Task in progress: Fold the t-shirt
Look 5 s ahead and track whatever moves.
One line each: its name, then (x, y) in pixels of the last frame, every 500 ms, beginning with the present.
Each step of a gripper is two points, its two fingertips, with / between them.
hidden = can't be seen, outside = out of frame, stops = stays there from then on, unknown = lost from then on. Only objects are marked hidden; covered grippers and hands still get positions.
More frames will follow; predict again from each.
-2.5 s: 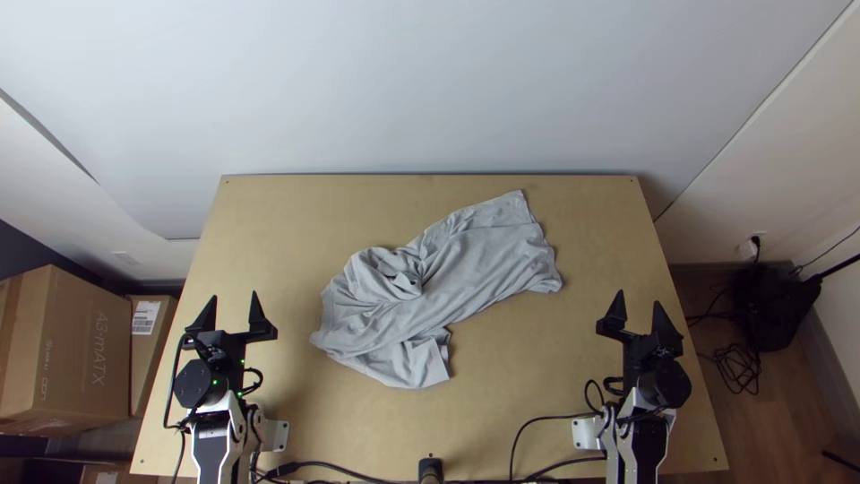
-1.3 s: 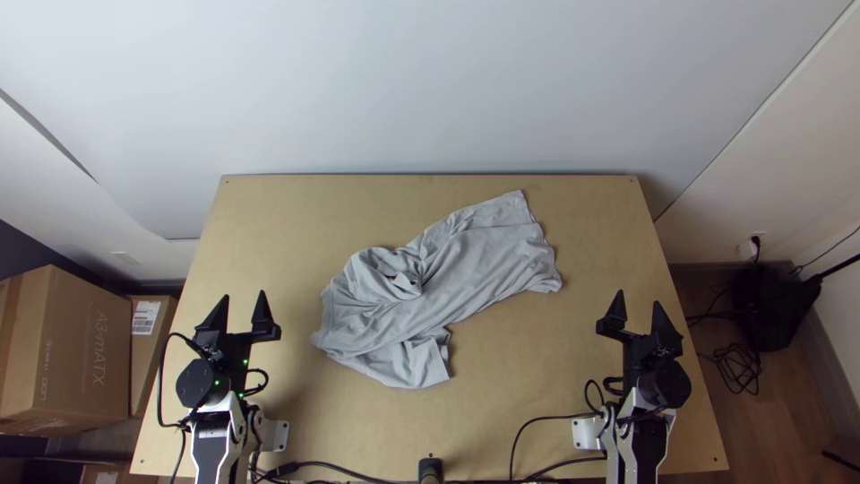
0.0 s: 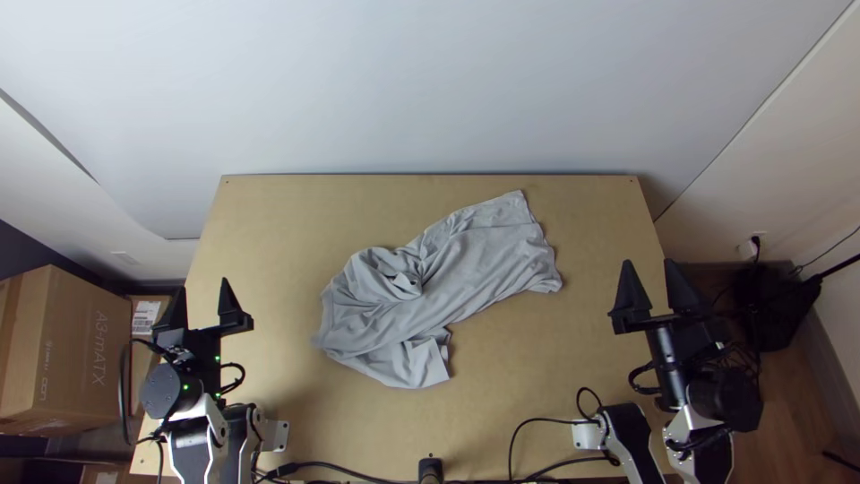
robot's left gripper: (187, 285)/(233, 278) (131, 261)/(188, 251) (120, 276)/(178, 262) (124, 293)/(180, 277) (138, 299)/(192, 284) (150, 304)/(203, 290) (152, 302)/(205, 290) (154, 300)/(207, 288) (152, 300)/(207, 290) (158, 298)/(212, 289) (242, 287)/(285, 294)
robot's right gripper: (624, 256)/(668, 254) (611, 187)/(661, 173) (467, 183)/(511, 158) (361, 243)/(395, 214) (326, 280)/(359, 262) (325, 293)/(359, 282) (342, 278)/(373, 271) (347, 279)/(379, 274) (344, 287)/(376, 280) (352, 272)/(384, 266) (409, 205)/(444, 208)

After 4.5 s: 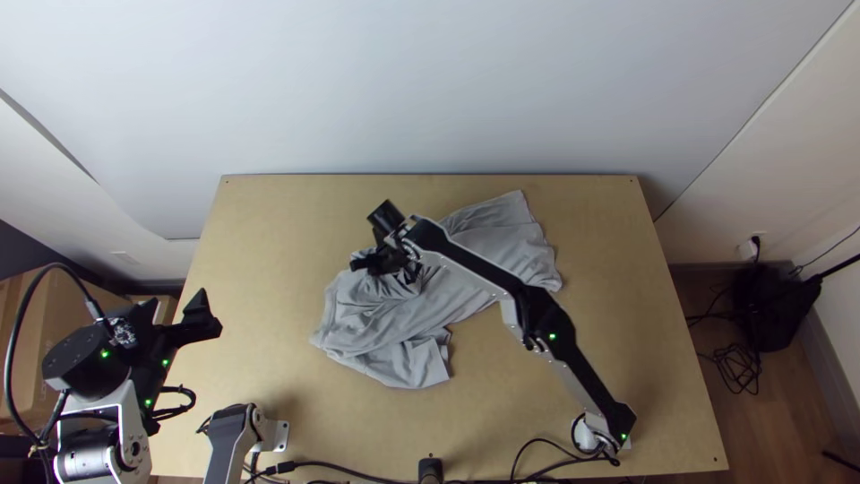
light grey t-shirt: (435, 289) (449, 284) (453, 280) (457, 276) (460, 268) (430, 216) (376, 172) (416, 259) (463, 285) (477, 299) (475, 302)
robot's left gripper: (158, 298)/(212, 289) (242, 287)/(285, 294) (328, 291)/(360, 311) (363, 316)/(390, 338) (364, 313)/(391, 333) (273, 211)/(313, 219) (130, 174)/(191, 181) (296, 188)/(337, 210) (413, 244)/(438, 274) (468, 282)/(488, 313) (488, 289)/(509, 317)
robot's right gripper: (352, 272)/(384, 266) (409, 205)/(444, 208) (426, 181)/(462, 187) (427, 169)/(462, 176) (440, 156)/(476, 165) (464, 112)/(505, 110) (476, 72)/(525, 38) (524, 156)/(561, 155) (592, 217)/(620, 233) (628, 236)/(650, 258) (631, 197)/(659, 221)

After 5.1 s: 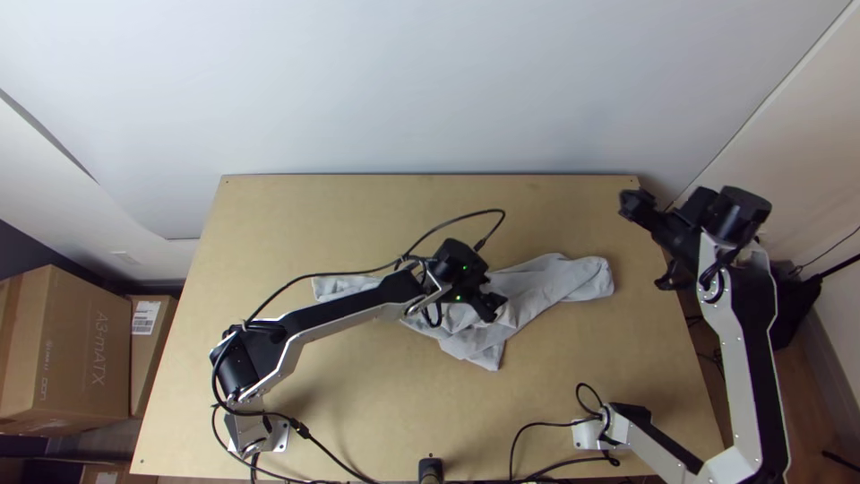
light grey t-shirt: (474, 302) (474, 302) (474, 302) (474, 302) (474, 302) (474, 302) (474, 302) (474, 302) (474, 302) (471, 299) (460, 282)
robot's left gripper: (491, 279)/(514, 308) (433, 222)/(462, 246) (358, 230)/(388, 252) (326, 241)/(359, 261) (305, 249)/(338, 266) (292, 262)/(324, 279) (311, 275)/(337, 296) (304, 263)/(330, 276) (302, 274)/(328, 284) (319, 280)/(344, 290) (279, 230)/(313, 233)
robot's right gripper: (618, 187)/(650, 208) (534, 223)/(571, 240) (473, 281)/(514, 288) (457, 296)/(497, 299) (463, 286)/(501, 289) (472, 297)/(512, 300) (492, 317)/(534, 318) (499, 323)/(541, 324) (498, 323)/(540, 324) (502, 319)/(543, 321) (524, 263)/(563, 273)

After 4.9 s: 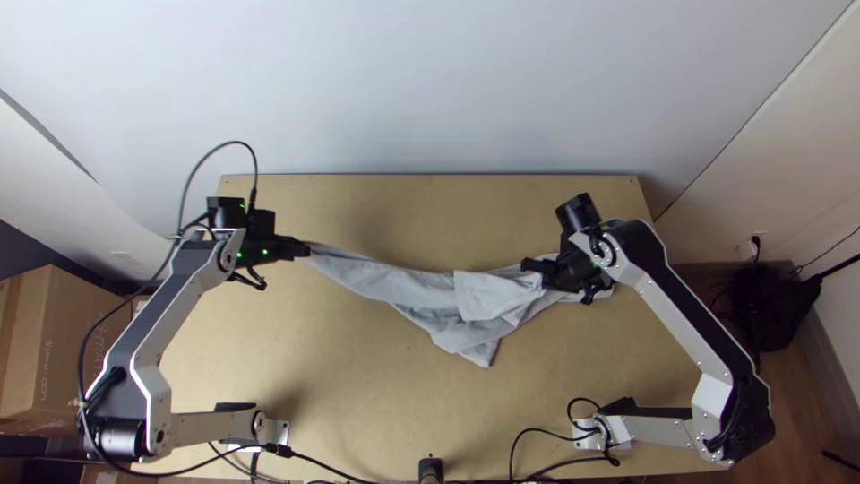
light grey t-shirt: (468, 296) (429, 224) (402, 160) (435, 192) (408, 349) (428, 373) (434, 359) (431, 323) (430, 296) stops
robot's left gripper: (289, 244)/(321, 247) (199, 148)/(249, 148) (150, 64)/(150, 64) outside outside (269, 275)/(269, 275) (297, 259)/(297, 259) (301, 214)/(305, 213) (290, 181)/(321, 177) (262, 158)/(292, 146) (250, 209)/(285, 200)
robot's right gripper: (523, 281)/(562, 290) (536, 149)/(575, 158) (558, 61)/(603, 70) (817, 143)/(849, 122) (745, 167)/(781, 151) (523, 254)/(556, 252) (503, 235)/(532, 239) (493, 190)/(521, 196) (500, 166)/(527, 174) (544, 151)/(572, 166) (566, 250)/(597, 266)

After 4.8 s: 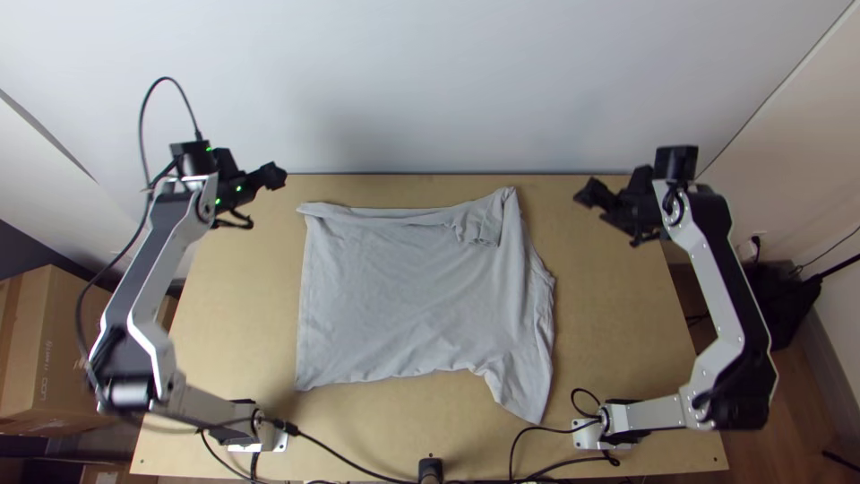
light grey t-shirt: (430, 296) (430, 296) (430, 296) (430, 296) (430, 296) (431, 296) (431, 296) (431, 296) (433, 294) (432, 275) (424, 246)
robot's left gripper: (260, 184)/(290, 171) (240, 242)/(277, 236) (237, 272)/(276, 269) (233, 274)/(273, 271) (249, 307)/(287, 317) (252, 349)/(280, 378) (273, 364)/(289, 399) (289, 366)/(305, 398) (299, 360)/(315, 392) (268, 291)/(302, 306) (243, 262)/(284, 263)
robot's right gripper: (571, 196)/(600, 216) (558, 294)/(590, 307) (541, 326)/(574, 336) (536, 327)/(568, 335) (529, 329)/(561, 336) (530, 326)/(562, 332) (537, 318)/(571, 323) (539, 317)/(573, 322) (542, 314)/(576, 320) (555, 297)/(590, 302) (563, 239)/(597, 243)

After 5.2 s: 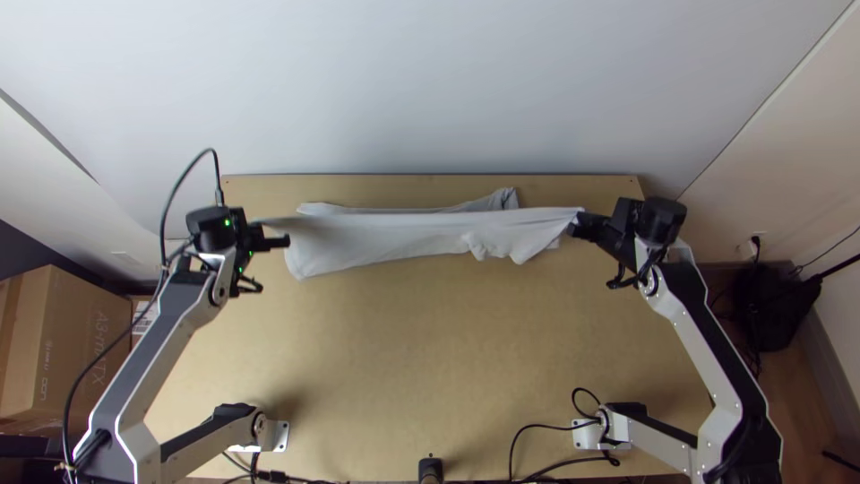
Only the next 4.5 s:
light grey t-shirt: (419, 234) (417, 171) (443, 204) (490, 307) (436, 347) (434, 359) (432, 348) (428, 318) (425, 290) (425, 286)
robot's left gripper: (233, 221)/(276, 220) (211, 124)/(260, 120) (109, 57)/(173, 43) outside (180, 242)/(188, 241) (278, 255)/(284, 255) (289, 241)/(289, 241) (292, 218)/(292, 218) (282, 194)/(308, 189) (292, 199)/(296, 198)
robot's right gripper: (564, 208)/(599, 212) (569, 118)/(606, 123) (638, 9)/(687, 19) outside (648, 191)/(688, 188) (544, 227)/(576, 230) (529, 217)/(559, 222) (519, 187)/(546, 193) (515, 170)/(542, 176) (516, 182)/(543, 189)

